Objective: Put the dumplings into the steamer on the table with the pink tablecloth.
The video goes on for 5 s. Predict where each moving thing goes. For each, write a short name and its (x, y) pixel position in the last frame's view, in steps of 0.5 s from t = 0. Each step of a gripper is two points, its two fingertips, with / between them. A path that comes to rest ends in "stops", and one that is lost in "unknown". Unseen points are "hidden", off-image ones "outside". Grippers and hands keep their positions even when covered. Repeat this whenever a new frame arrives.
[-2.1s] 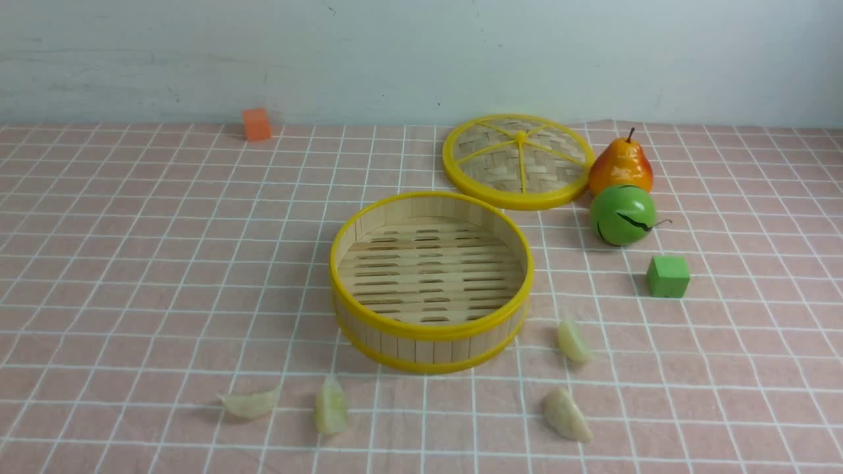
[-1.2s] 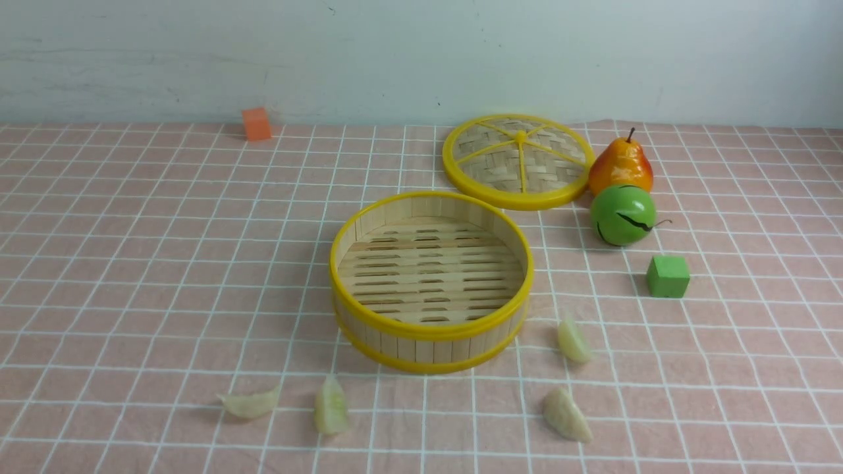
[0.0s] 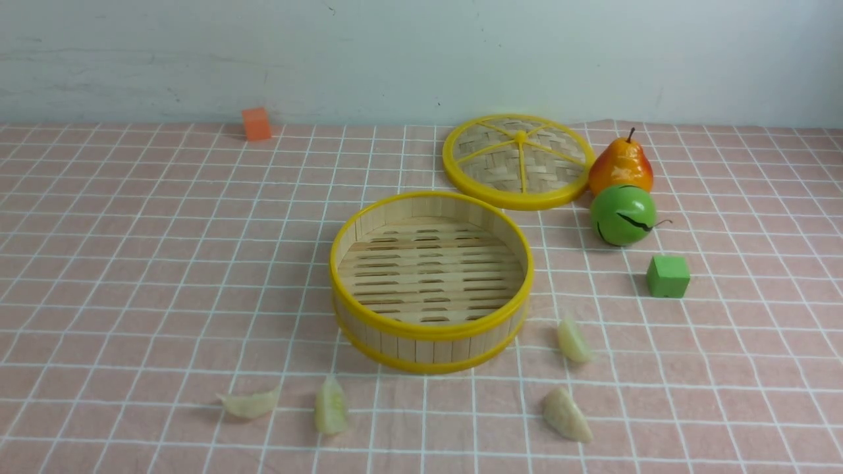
white dumpling: (250, 403) (250, 403) (250, 403) (250, 403) (250, 403) (250, 403) hidden hidden hidden (450, 261) (449, 259)
robot's left gripper: outside outside/(33, 470) outside/(3, 451) (49, 451)/(49, 451) (196, 369)/(220, 396) (241, 375)/(271, 421) (254, 394)/(270, 416) (399, 221)/(429, 232) (452, 248)/(478, 252) (432, 249)/(483, 258) (332, 180)/(398, 192)

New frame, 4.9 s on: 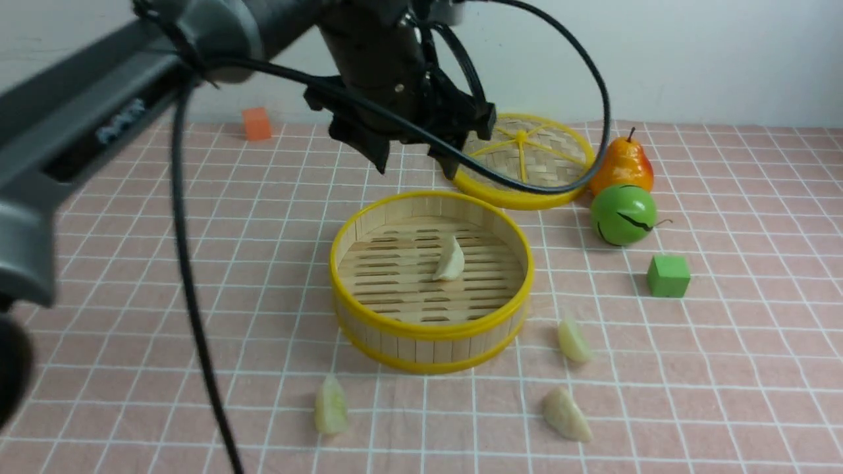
pale green dumpling: (331, 407) (331, 407) (331, 407) (351, 311) (388, 251) (400, 269) stops
robot's left gripper: (391, 153)/(454, 164) (248, 357)/(315, 365) (305, 419)/(361, 418) (338, 359)/(364, 361) (400, 254)/(424, 256) (387, 257)/(430, 263) (395, 104)/(418, 104) (310, 75)/(310, 75) (145, 276)/(145, 276) outside outside
robot's right gripper: outside outside outside outside outside outside outside outside (790, 381)/(791, 381) (663, 400)/(664, 398) (552, 420)/(588, 387)

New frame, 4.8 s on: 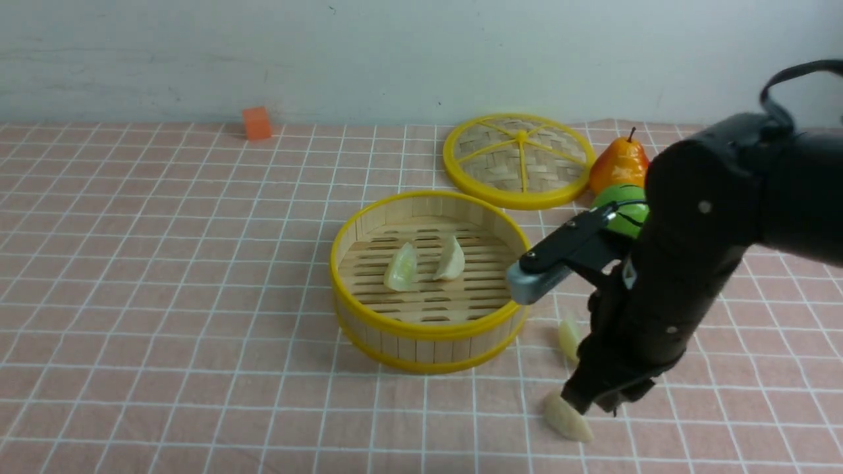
white dumpling: (566, 415) (567, 420) (547, 350) (492, 329) (436, 308) (425, 304) stops
pale green dumpling: (573, 341) hidden (573, 341) (573, 341) (573, 341) (573, 341) (575, 343) (582, 342) (511, 274) (477, 290) (472, 297)
robot's right gripper: (593, 406)/(609, 389) (532, 434)/(571, 399) (521, 366)/(540, 350) (411, 280)/(431, 268) (403, 305)/(448, 277) (505, 291)/(546, 261) (567, 354)/(606, 335) (558, 352)/(579, 342) (487, 259)/(509, 247) (446, 303)/(476, 284) (501, 227)/(520, 213)

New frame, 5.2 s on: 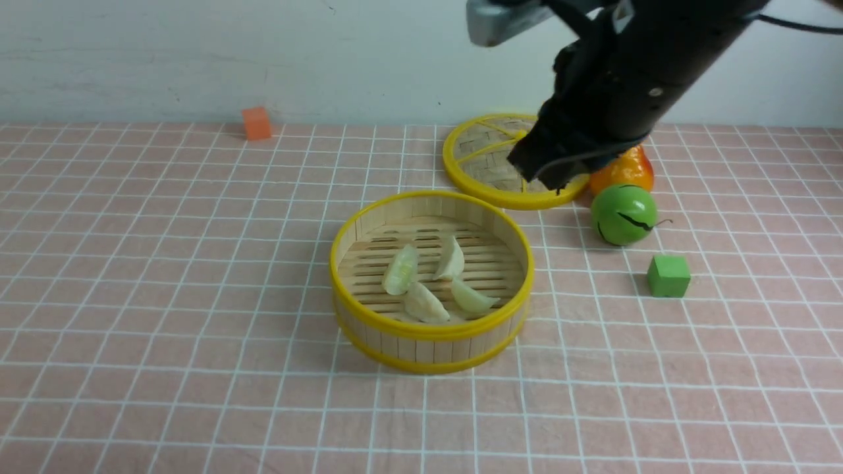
robot's left gripper: outside outside outside outside outside outside outside outside outside (84, 456)/(92, 460) outside
robot's right gripper: (540, 174)/(542, 173) (688, 232)/(688, 232) (828, 297)/(829, 295) (842, 325)/(842, 324) (798, 315)/(798, 315) outside outside stops

